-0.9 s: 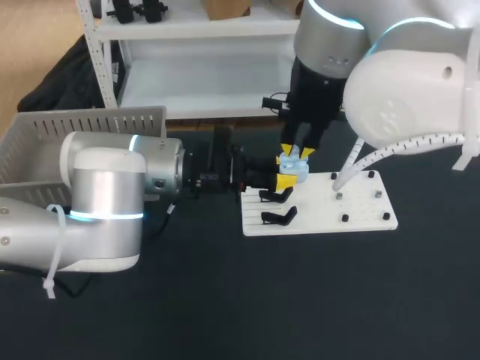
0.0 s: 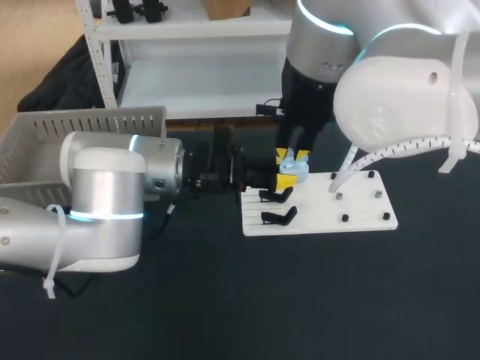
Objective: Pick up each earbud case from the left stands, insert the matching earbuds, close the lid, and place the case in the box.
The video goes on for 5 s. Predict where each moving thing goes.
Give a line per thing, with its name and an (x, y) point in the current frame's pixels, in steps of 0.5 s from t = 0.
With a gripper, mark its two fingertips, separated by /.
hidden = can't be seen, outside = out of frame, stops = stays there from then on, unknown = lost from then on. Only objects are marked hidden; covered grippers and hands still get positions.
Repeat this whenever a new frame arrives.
robot's right gripper: (286, 156)/(295, 157) (288, 160)/(297, 160) (286, 162)/(295, 161) (288, 160)/(296, 160) (289, 161)/(297, 161) (288, 163)/(297, 163) (289, 164)/(298, 164) (288, 163)/(296, 163) (285, 162)/(294, 162) (285, 163)/(294, 162) (270, 151)/(308, 151)

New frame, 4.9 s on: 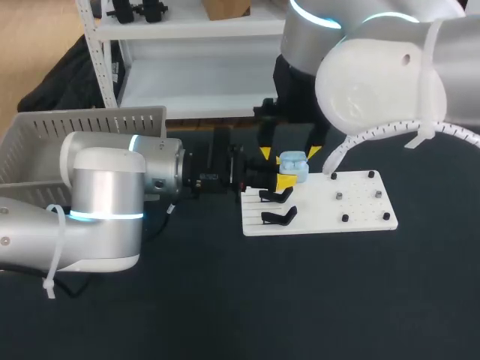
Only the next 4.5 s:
light blue earbud case: (294, 168) (294, 168) (294, 168) (294, 168) (294, 169) (292, 168) (274, 157) (225, 140) (174, 142) (131, 137)
robot's left gripper: (295, 169)/(295, 178) (295, 169)/(296, 178) (295, 169)/(295, 178) (295, 169)/(296, 178) (295, 169)/(295, 178) (295, 169)/(295, 178) (275, 153)/(277, 162) (220, 139)/(223, 148) (176, 144)/(180, 151) (128, 139)/(134, 145)
robot's right gripper: (270, 155)/(306, 154) (291, 131)/(338, 139) (302, 144)/(348, 153) (302, 151)/(350, 159) (304, 155)/(352, 164) (314, 136)/(363, 147) (336, 137)/(384, 154) stops

